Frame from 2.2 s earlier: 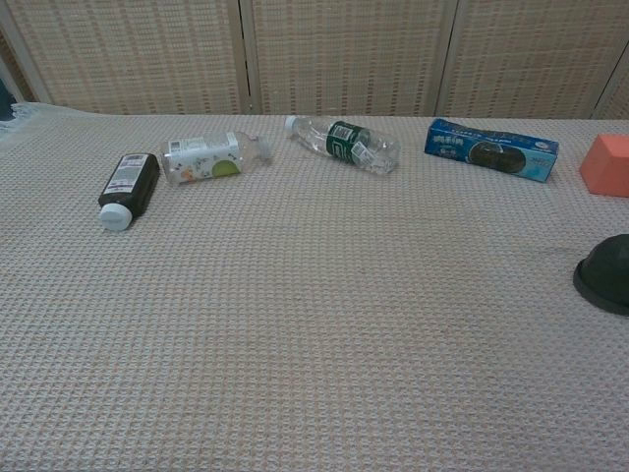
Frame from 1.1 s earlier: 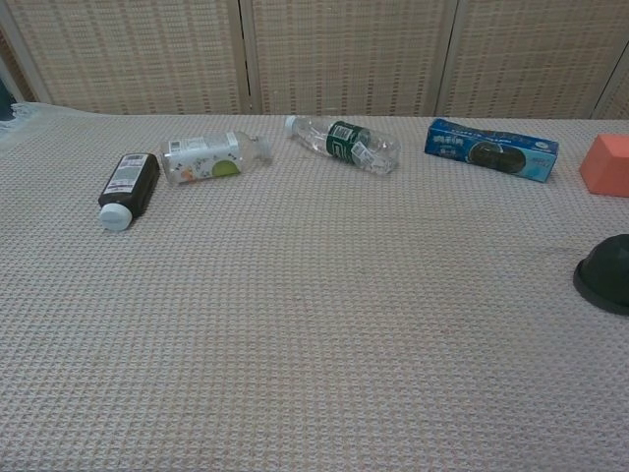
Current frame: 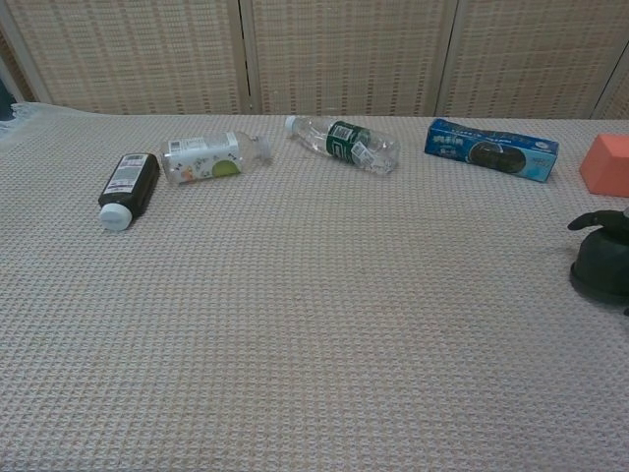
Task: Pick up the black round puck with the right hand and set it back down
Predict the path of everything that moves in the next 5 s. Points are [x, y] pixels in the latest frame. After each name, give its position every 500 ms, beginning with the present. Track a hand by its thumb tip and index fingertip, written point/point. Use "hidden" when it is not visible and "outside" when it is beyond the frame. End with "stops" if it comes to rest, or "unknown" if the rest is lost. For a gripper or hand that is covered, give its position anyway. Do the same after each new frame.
black domed puck cover: [612, 263] [618, 272] [617, 272] [618, 273] [598, 245] [601, 226] [627, 228] [584, 174] [601, 158] [626, 138] [624, 150]
black round puck base with dice: [610, 279] [614, 285] [614, 286] [615, 287] [593, 258] [596, 240] [627, 243] [574, 188] [594, 171] [622, 151] [618, 164]
right robot hand: [625, 313]/[569, 228] [627, 310]/[569, 226] [625, 317]/[569, 236] [627, 315]/[580, 248] [602, 285]/[567, 226] [601, 267]/[580, 207] [627, 270]/[626, 211] [583, 222]/[548, 150] [600, 205]/[578, 137] [623, 184]/[612, 120] [619, 195]/[601, 132]

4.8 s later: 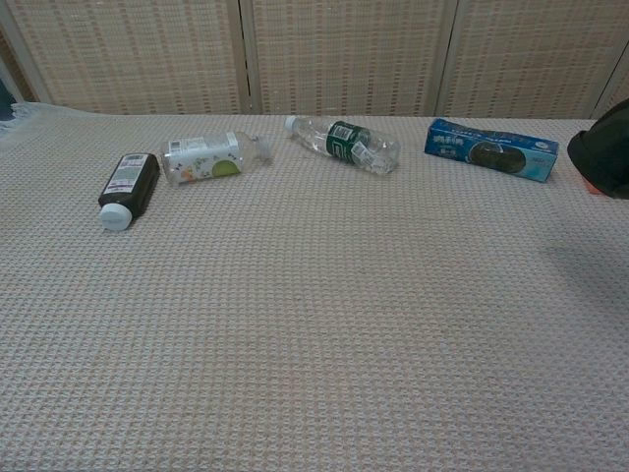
black domed puck cover: [622, 150] [627, 149] [625, 202] [613, 244] [614, 264] [618, 276] [617, 275] [616, 274] [612, 262] hidden hidden
black round puck base with dice: [612, 165] [626, 163] [622, 216] [609, 258] [610, 279] [613, 289] [613, 289] [612, 288] [606, 283] stops
right robot hand: [613, 195]/[587, 134] [626, 195]/[622, 130] [627, 244]/[601, 183] [624, 284]/[584, 226] [626, 304]/[583, 249] [627, 316]/[581, 249] [627, 304]/[582, 225] [627, 284]/[591, 231] [627, 261]/[598, 223] outside outside

